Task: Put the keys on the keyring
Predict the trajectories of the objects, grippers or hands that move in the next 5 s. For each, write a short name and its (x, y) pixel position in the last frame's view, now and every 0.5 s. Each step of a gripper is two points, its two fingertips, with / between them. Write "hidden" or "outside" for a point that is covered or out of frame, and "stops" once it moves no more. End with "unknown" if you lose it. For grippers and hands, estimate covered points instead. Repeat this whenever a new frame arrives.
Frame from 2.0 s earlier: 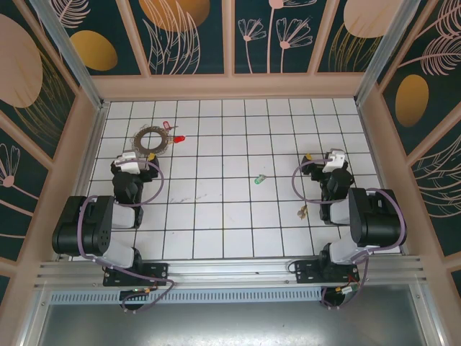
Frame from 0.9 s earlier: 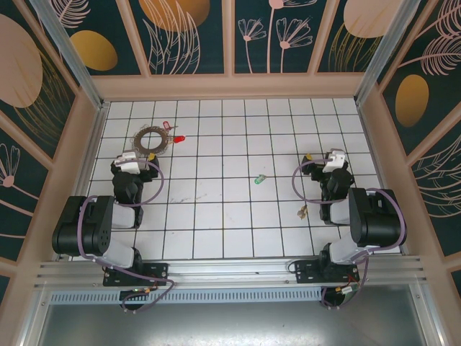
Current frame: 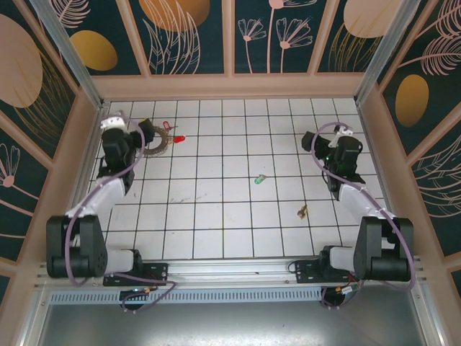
metal keyring disc with red tags: (151, 141) (151, 141) (151, 141) (151, 141) (163, 152) (183, 172) (191, 178) (196, 181) (201, 185) (204, 186) (207, 188)
robot's left gripper: (120, 129)/(144, 121) (152, 129)/(168, 122) (155, 132)/(170, 124) (158, 140)/(173, 132) (165, 152)/(177, 145) (193, 171)/(203, 168) (199, 179)/(210, 176) (174, 187)/(186, 178) (182, 189)/(193, 181) (189, 180)/(200, 173) (185, 177)/(197, 170)
robot's right gripper: (309, 134)/(329, 142) (271, 138)/(288, 143) (258, 141)/(275, 146) (258, 141)/(275, 147) (256, 144)/(273, 150) (252, 145)/(268, 151) (237, 151)/(250, 153) (205, 153)/(216, 152) (208, 163)/(218, 162) (222, 181)/(233, 181) (224, 170)/(232, 171)

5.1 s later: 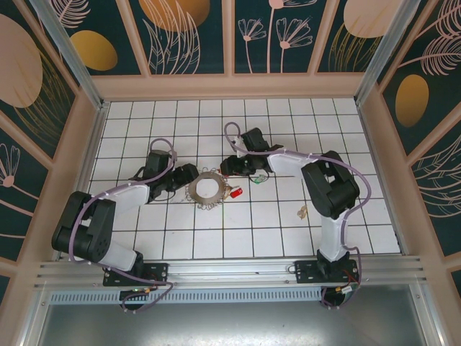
metal keyring disc with red tags: (207, 188) (209, 188) (208, 189) (207, 189) (212, 174) (216, 159) (219, 149) (219, 145) (219, 142) (220, 134) (219, 134)
robot's left gripper: (185, 179)/(197, 173) (189, 188)/(200, 182) (190, 189)/(200, 183) (189, 188)/(200, 183) (177, 181)/(195, 171) (189, 153)/(200, 144) (199, 142)/(205, 135) (199, 143)/(205, 137) (203, 137)/(204, 136) (206, 126)/(207, 126) (205, 122)/(206, 123)
robot's right gripper: (222, 171)/(229, 172) (221, 179)/(229, 179) (219, 182)/(226, 183) (221, 183)/(224, 183) (228, 176)/(229, 177) (238, 150)/(238, 150) (237, 146)/(238, 147) (237, 141)/(238, 142) (238, 141)/(238, 141) (246, 134)/(252, 134) (274, 148)/(283, 145)

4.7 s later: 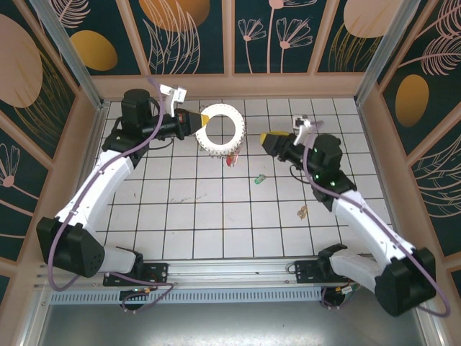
metal keyring disc with red tags: (220, 130) (219, 137) (217, 144) stops
robot's left gripper: (205, 117)/(206, 117) (204, 122)/(205, 123) (207, 128)/(208, 129) stops
robot's right gripper: (262, 134)/(269, 133) (266, 153)/(272, 149) (243, 172)/(245, 168) (231, 171)/(232, 169) (231, 169)/(235, 163) (230, 168)/(233, 164) (229, 164)/(231, 161) stops

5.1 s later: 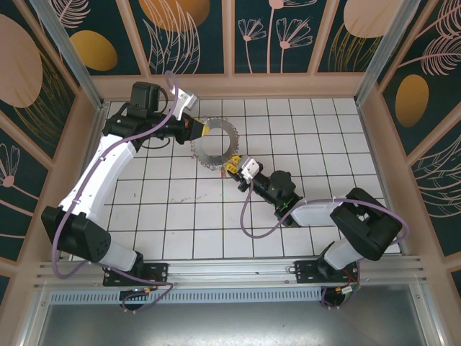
robot's left gripper: (206, 127)/(207, 128) (205, 127)/(206, 128) (204, 127)/(205, 128) (204, 132)/(205, 133) (202, 138)/(203, 138) (204, 136)/(204, 136) (203, 137)/(204, 137) (202, 134)/(202, 135) (199, 131)/(199, 132) (199, 129)/(200, 129) (202, 132)/(203, 132)
robot's right gripper: (227, 162)/(230, 158) (228, 160)/(230, 158) (229, 161)/(229, 160) (232, 163)/(232, 163) (234, 165)/(234, 165) (235, 160)/(235, 160) (236, 160)/(237, 160) (235, 159)/(235, 159) (232, 157)/(233, 157) (233, 154)/(233, 154) (236, 157)/(237, 157)

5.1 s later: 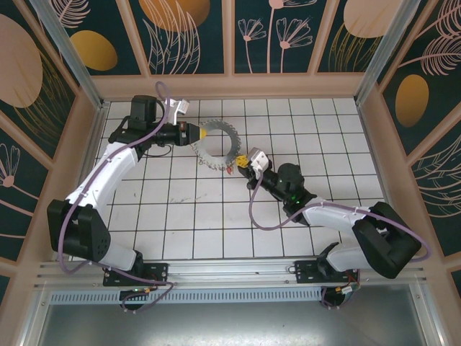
metal keyring disc with red tags: (217, 144) (217, 141) (216, 138) (217, 137) (217, 139) (221, 149) (225, 161) (229, 173) (232, 176) stops
robot's left gripper: (203, 133)/(204, 133) (204, 131)/(205, 131) (202, 128)/(203, 128) (201, 122)/(202, 123) (203, 127)/(204, 127) (197, 133)/(205, 134) (188, 142)/(201, 142) (208, 152)/(212, 157) (215, 161)/(217, 168) (213, 166)/(215, 172) (215, 170)/(216, 177)
robot's right gripper: (238, 158)/(238, 158) (239, 155)/(239, 154) (238, 151)/(239, 150) (233, 149)/(233, 149) (236, 154)/(236, 154) (238, 150)/(238, 149) (236, 155)/(236, 155) (231, 167)/(231, 166) (231, 173)/(232, 173) stops

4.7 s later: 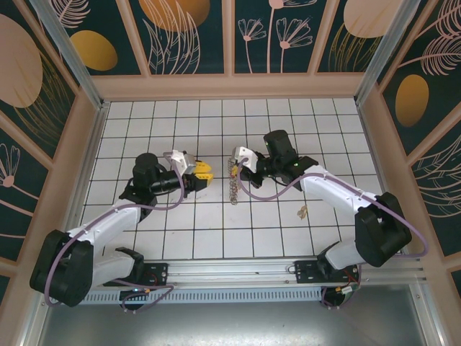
metal keyring disc with red tags: (234, 177) (231, 177) (229, 179) (228, 183) (226, 186) (223, 189) (222, 191) (225, 189) stops
robot's left gripper: (211, 169)/(213, 176) (218, 168)/(219, 175) (222, 170)/(223, 178) (224, 172)/(225, 179) (224, 173)/(224, 177) (225, 177)/(225, 177) stops
robot's right gripper: (233, 172)/(233, 172) (230, 173)/(230, 172) (228, 173)/(228, 173) (227, 176)/(227, 176) (227, 177)/(227, 177) (228, 179)/(228, 178) stops

